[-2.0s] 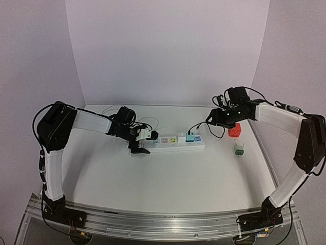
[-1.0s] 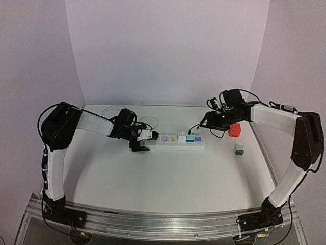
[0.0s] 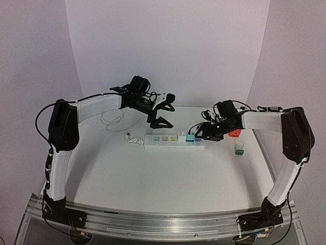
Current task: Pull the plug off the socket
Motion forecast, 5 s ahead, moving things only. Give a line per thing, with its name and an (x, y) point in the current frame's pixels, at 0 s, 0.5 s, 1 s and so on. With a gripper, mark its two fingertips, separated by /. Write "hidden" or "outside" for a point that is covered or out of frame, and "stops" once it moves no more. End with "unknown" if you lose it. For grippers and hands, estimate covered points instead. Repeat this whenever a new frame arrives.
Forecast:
white charger plug: (182, 137) (182, 137) (182, 137) (182, 137) (182, 136) (182, 136) (181, 136) (181, 134) (185, 119) (183, 104) (179, 100)
robot's left gripper: (175, 110)/(173, 126) (177, 127)/(178, 139) (183, 128)/(183, 137) (182, 131)/(183, 138) (182, 135)/(182, 138) (182, 134)/(182, 137) (181, 133)/(182, 137) (180, 132)/(181, 135) (185, 119)/(186, 122) (181, 103)/(183, 104) (177, 98)/(179, 97)
robot's right gripper: (195, 136)/(203, 138) (199, 141)/(207, 143) (197, 141)/(204, 144) (196, 141)/(203, 144) (196, 140)/(203, 144) (196, 140)/(202, 143) (195, 140)/(202, 143) (195, 140)/(201, 143) (195, 140)/(201, 143) (196, 129)/(207, 131) (186, 111)/(199, 104)

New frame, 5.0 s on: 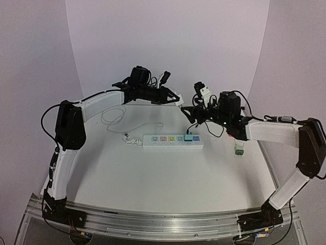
white charger plug: (179, 100) (177, 99) (178, 98) (179, 98) (188, 93) (206, 84) (233, 86) (251, 122) (250, 136) (248, 142) (248, 143)
robot's left gripper: (177, 99)/(179, 99) (175, 98)/(177, 97) (176, 97)/(178, 97) (177, 98)/(179, 97) (176, 97)/(179, 96) (162, 86)/(171, 88) (157, 75)/(167, 82) (158, 79)/(167, 86) (158, 80)/(167, 87) stops
robot's right gripper: (182, 108)/(194, 100) (172, 100)/(183, 92) (171, 101)/(182, 93) (173, 103)/(181, 97) (174, 101)/(180, 97) (188, 90)/(195, 89) (229, 93)/(235, 94) (248, 127)/(253, 129) (245, 139)/(251, 140) (244, 144)/(250, 144) (243, 140)/(254, 141)

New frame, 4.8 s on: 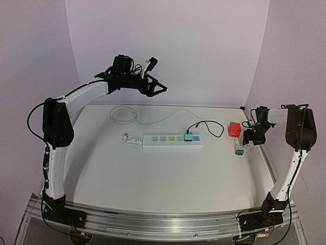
teal charger plug: (188, 136) (188, 136) (188, 136) (188, 136) (188, 136) (188, 137) (187, 137) (189, 130) (194, 113) (193, 114) (191, 114)
robot's left gripper: (158, 81)/(166, 88) (158, 92)/(165, 100) (176, 110)/(179, 123) (184, 131)/(187, 141) (189, 132)/(191, 138) (189, 133)/(190, 136) (188, 133)/(188, 136) (188, 133)/(188, 135) (195, 107)/(195, 110) (190, 111)/(191, 112) (190, 112)/(192, 111)
robot's right gripper: (242, 143)/(253, 144) (250, 126)/(262, 126) (218, 123)/(227, 125) (203, 137)/(209, 142) (199, 142)/(204, 146) (199, 141)/(202, 145) (197, 143)/(200, 146) (197, 144)/(200, 146) (197, 144)/(200, 146) (199, 129)/(205, 131) (199, 122)/(209, 119)

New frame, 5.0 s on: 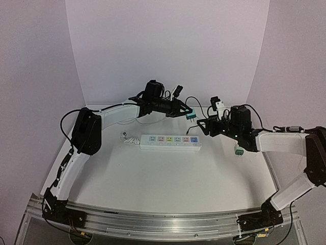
teal charger plug: (191, 114) (192, 114) (191, 114) (196, 112) (208, 99) (217, 111) (221, 137) (223, 143) stops
robot's left gripper: (190, 112)/(192, 111) (191, 112)/(193, 111) (191, 112)/(193, 110) (187, 113)/(195, 108) (173, 96)/(183, 96) (173, 96)/(183, 97) (173, 96)/(182, 97) (172, 96)/(181, 96) (170, 95)/(179, 96) (167, 95)/(176, 95) (135, 98)/(146, 103)
robot's right gripper: (198, 121)/(208, 118) (187, 115)/(197, 110) (188, 114)/(193, 111) (193, 115)/(198, 113) (215, 93)/(220, 93) (213, 122)/(218, 121) (217, 139)/(223, 139) (219, 144)/(225, 143) (219, 144)/(226, 143) (215, 140)/(229, 138) (214, 115)/(230, 115)

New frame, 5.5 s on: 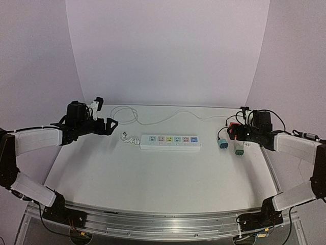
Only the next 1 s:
robot's left gripper: (101, 120)/(116, 123) (71, 129)/(86, 130) (67, 138)/(81, 137)
robot's right gripper: (228, 130)/(243, 132) (236, 146)/(252, 146) (235, 153)/(250, 153)

